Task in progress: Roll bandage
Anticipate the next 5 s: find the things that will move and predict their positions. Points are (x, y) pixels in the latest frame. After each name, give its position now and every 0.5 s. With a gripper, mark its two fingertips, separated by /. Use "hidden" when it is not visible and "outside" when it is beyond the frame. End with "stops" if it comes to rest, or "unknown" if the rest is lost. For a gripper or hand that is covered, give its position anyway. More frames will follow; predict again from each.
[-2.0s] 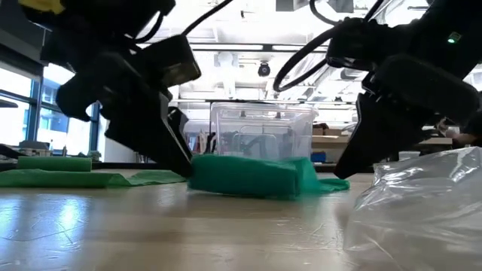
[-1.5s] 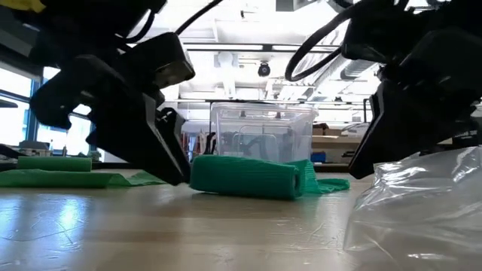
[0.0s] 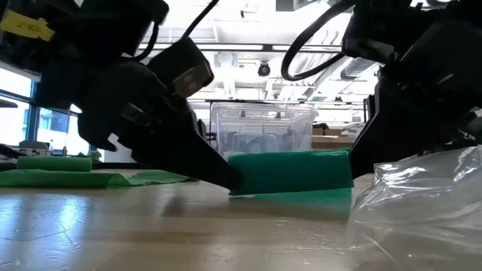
teal green bandage roll: (291, 174) (288, 165) (289, 148) (289, 134) (284, 135) (280, 142) (273, 168) (274, 179) (279, 180) (283, 181) (283, 180)
clear plastic bag: (426, 209) (426, 209) (426, 209) (426, 209) (426, 209) (426, 209) (426, 209) (426, 209) (422, 211) (415, 213) (402, 210)
robot's left gripper: (242, 180)/(242, 180) (243, 172)/(241, 170) (250, 138)/(250, 138) (237, 92)/(237, 92) (225, 112)/(225, 112) (226, 115)/(224, 110) (193, 159)/(186, 158) (219, 193)/(215, 196) (212, 191)/(208, 195) (216, 188)/(211, 195) (239, 179)/(234, 183)
robot's right gripper: (331, 186)/(332, 182) (324, 178)/(325, 176) (346, 181)/(346, 180) (365, 155)/(367, 155) (388, 119)/(382, 125) (409, 115)/(395, 125) (399, 130)/(389, 137) (392, 124)/(383, 132) (393, 129)/(383, 136) (372, 200)/(367, 196) (325, 194)/(325, 191)

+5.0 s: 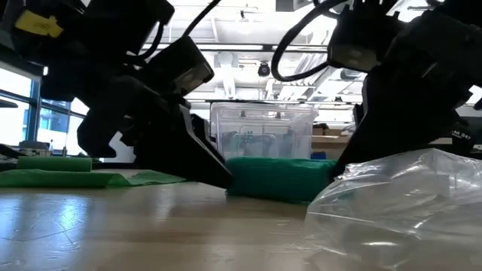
teal green bandage roll: (283, 180) (291, 167) (292, 135) (253, 179) (253, 178) (265, 154) (296, 73) (315, 37) (303, 19) (301, 26) (320, 12)
clear plastic bag: (402, 210) (402, 210) (417, 209) stops
robot's left gripper: (239, 179)/(234, 183) (245, 162)/(244, 162) (224, 129)/(224, 129) (192, 170)/(192, 170) (190, 172)/(190, 172) (190, 169)/(190, 169) (245, 117)/(245, 117) (282, 59)/(282, 59) (273, 47)/(273, 47) (245, 51)/(245, 51) outside
robot's right gripper: (325, 194)/(325, 191) (332, 186)/(331, 182) (352, 149)/(348, 146) (336, 185)/(341, 179) (319, 203)/(320, 203) (297, 74)/(297, 74) outside outside (299, 5)/(299, 5) outside (325, 57)/(325, 57)

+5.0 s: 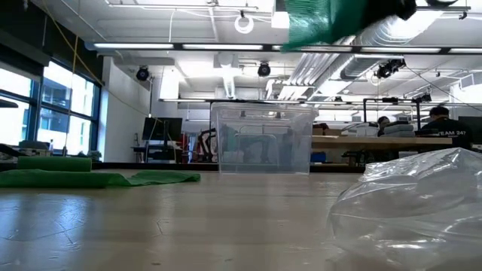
teal green bandage roll: (320, 12) (321, 26) (331, 14) (353, 13) (380, 32) (342, 24) hidden hidden (237, 5) hidden hidden
robot's left gripper: outside outside outside outside (337, 39)/(337, 39) (304, 34)/(304, 34) outside outside outside outside outside
robot's right gripper: (325, 57)/(325, 57) (309, 88)/(309, 88) (326, 55)/(326, 55) outside outside outside outside outside outside outside outside

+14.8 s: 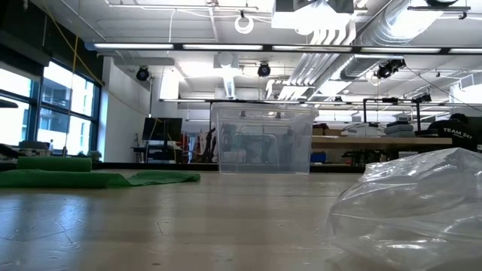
teal green bandage roll: hidden hidden hidden hidden hidden hidden hidden (215, 174) (186, 178) (187, 178) (246, 175)
robot's left gripper: outside outside outside outside outside outside outside outside (143, 114)/(114, 121) (183, 143)/(149, 171) (244, 133)/(237, 139)

